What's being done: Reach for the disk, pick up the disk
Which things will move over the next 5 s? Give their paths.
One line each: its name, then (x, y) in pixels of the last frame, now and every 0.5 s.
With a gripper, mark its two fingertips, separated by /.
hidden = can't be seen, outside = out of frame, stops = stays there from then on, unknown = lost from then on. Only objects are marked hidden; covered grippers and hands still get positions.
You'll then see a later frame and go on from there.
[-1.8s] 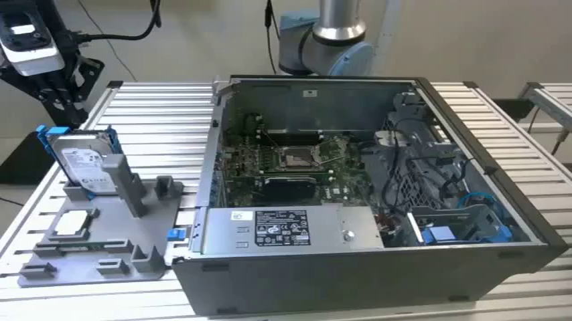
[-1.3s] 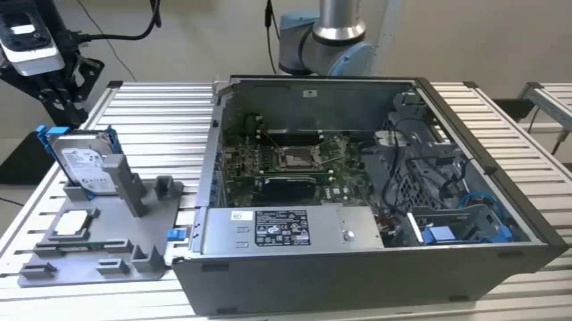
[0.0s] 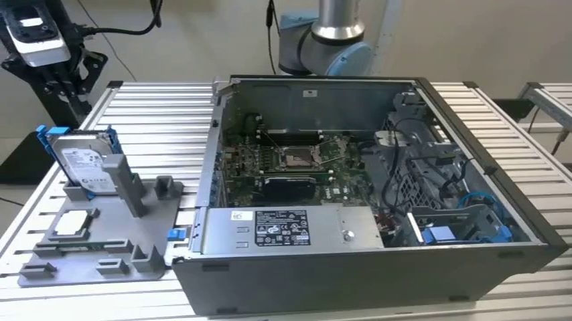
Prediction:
gripper: (92, 123)/(92, 123) (79, 124)/(79, 124) (68, 124)/(68, 124) (64, 126)/(64, 126) (60, 131)/(60, 131) stops

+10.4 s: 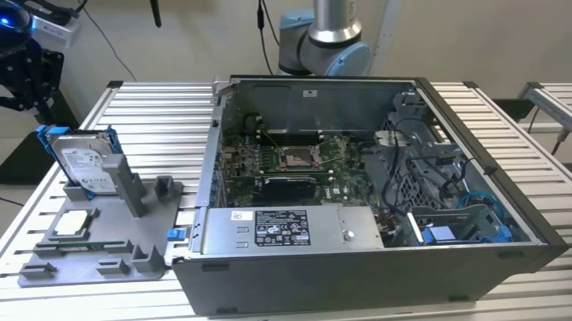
gripper: (58, 134)/(58, 134) (60, 132)/(60, 132) (63, 128)/(63, 128) (63, 128)/(63, 128) (62, 129)/(62, 129) (62, 130)/(62, 130) (67, 121)/(52, 135) (74, 108)/(40, 142) (75, 110)/(42, 144) (76, 113)/(45, 148) (76, 114)/(46, 148)

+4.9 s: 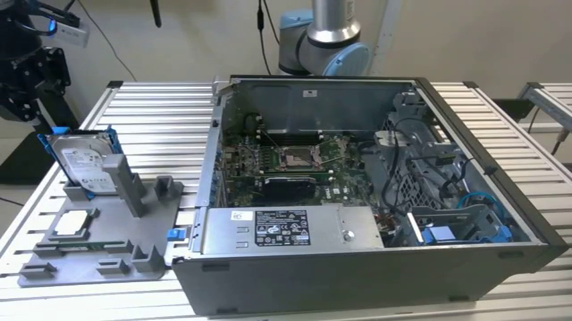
gripper: (76, 114)/(46, 148) (76, 114)/(46, 148) (77, 117)/(48, 151) (79, 120)/(51, 155) (81, 124)/(54, 159) (82, 128)/(58, 162) (84, 132)/(61, 166) (86, 135)/(65, 170) (87, 139)/(68, 174) (89, 142)/(71, 177) (90, 145)/(74, 179)

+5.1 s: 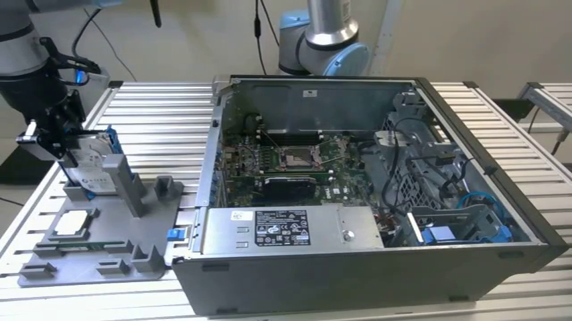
gripper: (91, 145)/(74, 180) (91, 145)/(75, 180) (91, 146)/(75, 180) (91, 146)/(75, 180) (91, 146)/(75, 180) (91, 146)/(75, 180) (91, 146)/(75, 180) (87, 167)/(87, 167) stops

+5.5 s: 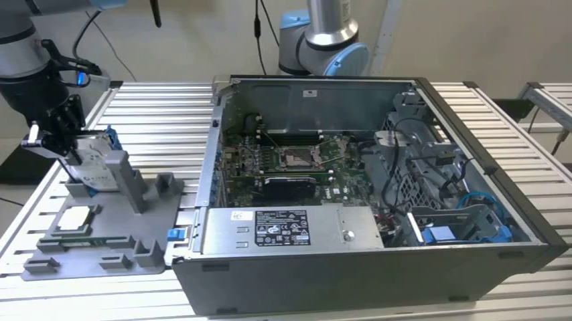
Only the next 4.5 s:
hard disk in blue caddy: (88, 160) (88, 159) (87, 158) (86, 157) (84, 154) (82, 151) (80, 148) (79, 145) (77, 143) (76, 141)
gripper: (87, 167)/(87, 167) (87, 167)/(87, 167) (86, 166)/(86, 166) (85, 164)/(85, 164) (83, 161)/(83, 161) (81, 158)/(81, 158) (80, 156)/(80, 156) (78, 154)/(78, 154) (77, 151)/(77, 151) (75, 149)/(75, 149)

